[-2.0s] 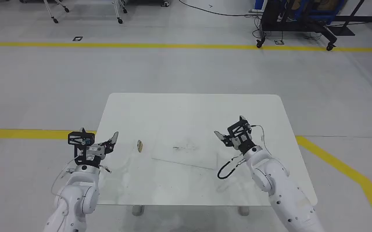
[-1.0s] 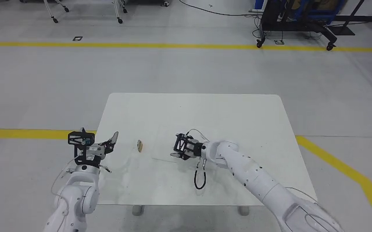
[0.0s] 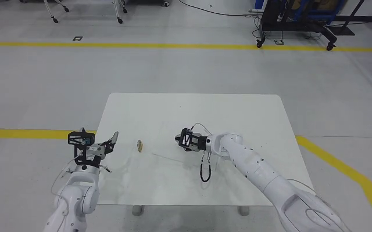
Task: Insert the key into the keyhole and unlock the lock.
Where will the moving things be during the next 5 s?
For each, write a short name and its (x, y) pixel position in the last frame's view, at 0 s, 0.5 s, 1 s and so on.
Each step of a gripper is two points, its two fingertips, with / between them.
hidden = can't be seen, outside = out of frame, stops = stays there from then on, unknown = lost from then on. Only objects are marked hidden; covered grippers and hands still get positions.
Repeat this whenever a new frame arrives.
small silver key: (177, 140) (189, 134) (202, 127) (200, 122) (194, 122) (185, 129) (180, 132) stops
robot's left gripper: (84, 129)/(121, 134) (84, 129)/(121, 134) (84, 129)/(121, 134) (134, 121)/(154, 128) (161, 132)/(175, 137) (171, 132)/(177, 137) (176, 132)/(178, 133) (176, 132)/(177, 132) (177, 134)/(179, 135) (176, 132)/(176, 132) (173, 132)/(174, 132)
robot's right gripper: (176, 140)/(176, 139) (184, 134)/(184, 134) (205, 121)/(205, 121) (197, 122)/(197, 122) (200, 115)/(200, 115) (187, 122)/(187, 122) (182, 126)/(182, 126) stops

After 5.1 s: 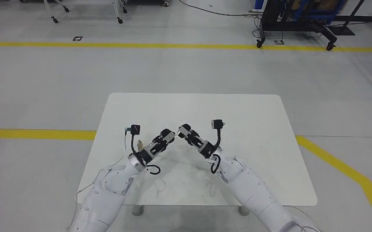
small silver key: (178, 133) (178, 133) (177, 133) (177, 134) (177, 134) (176, 134) (175, 132) (174, 129) (177, 132) (186, 145) (187, 149)
robot's left gripper: (173, 132)/(175, 133) (177, 135)/(177, 135) (177, 135)/(178, 135) (175, 134)/(175, 134) (174, 133)/(174, 133) (175, 134)/(176, 134) (176, 134)/(176, 134) (172, 132)/(172, 132) (173, 132)/(173, 132) (184, 147)/(184, 147) (186, 151)/(186, 151)
robot's right gripper: (180, 127)/(180, 127) (180, 126)/(180, 126) (179, 127)/(179, 127) (179, 127)/(179, 127) (179, 127)/(179, 127) (178, 128)/(178, 128) (177, 128)/(177, 128) (179, 128)/(180, 129) (181, 132)/(184, 129) (191, 148)/(191, 140) (188, 150)/(189, 146)

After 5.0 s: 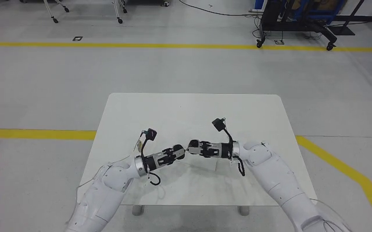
small silver key: (187, 149) (189, 151) (189, 152) (194, 146) (195, 144) (195, 144) (195, 144) (195, 144) (195, 144) (195, 143) (194, 136)
brass padlock: (139, 146) (139, 146) (139, 146) (139, 146) hidden (139, 146) (140, 146) (140, 145) (142, 142) (152, 134) (163, 132)
robot's left gripper: (186, 151)/(186, 151) (187, 152)/(187, 153) (186, 151)/(186, 151) (177, 143)/(183, 148) (159, 130)/(172, 148) (129, 141)/(151, 160) (136, 141)/(146, 148) (139, 141)/(143, 144) (141, 142)/(141, 142) (150, 128)/(151, 128) (169, 125)/(170, 125)
robot's right gripper: (188, 150)/(189, 146) (190, 149)/(190, 148) (189, 151)/(189, 151) (197, 144)/(197, 144) (197, 144)/(197, 144) (197, 144)/(197, 144) (197, 144)/(197, 144) (197, 144)/(197, 144) (197, 144)/(197, 144) (197, 144)/(197, 144) (196, 133)/(196, 133)

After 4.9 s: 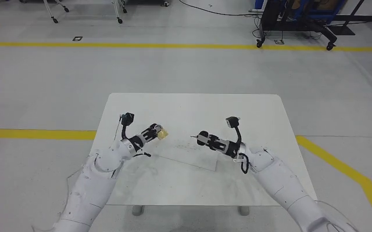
small silver key: (195, 136) (194, 133) (198, 126) (200, 122) (193, 128) (188, 132) (187, 133) (188, 132) (188, 131) (184, 134) (185, 135)
brass padlock: (161, 133) (169, 131) (177, 131) (183, 131) (180, 128) (179, 127) (180, 128) (180, 129) stops
robot's left gripper: (162, 127)/(162, 127) (170, 126)/(171, 126) (190, 123)/(190, 123) (182, 122)/(182, 122) (181, 123)/(180, 122) (181, 124)/(181, 123) (182, 124)/(182, 124) (181, 125)/(181, 124) (182, 126)/(182, 125) (182, 126)/(182, 126) (184, 128)/(184, 128)
robot's right gripper: (197, 136)/(197, 136) (196, 132)/(196, 132) (203, 120)/(203, 121) (203, 119)/(203, 119) (195, 130)/(195, 131) (189, 133)/(189, 133) (189, 132)/(189, 132) (190, 130)/(190, 130) (191, 129)/(191, 130) (184, 135)/(184, 135) (185, 135)/(185, 135)

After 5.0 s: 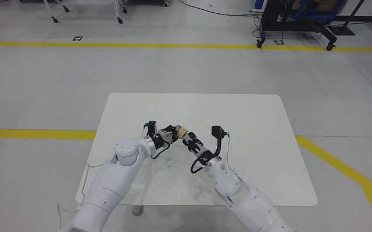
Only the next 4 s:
small silver key: (185, 135) (187, 135) (188, 132) (188, 132) (188, 133) (187, 135) (187, 134) (190, 134) (192, 139)
robot's right gripper: (185, 135)/(185, 135) (184, 132)/(190, 136) (190, 128)/(195, 140) (196, 127)/(191, 138) (190, 130)/(188, 136) (188, 133)/(188, 134) (189, 133)/(189, 133) (191, 131)/(191, 132) (223, 117)/(213, 132)

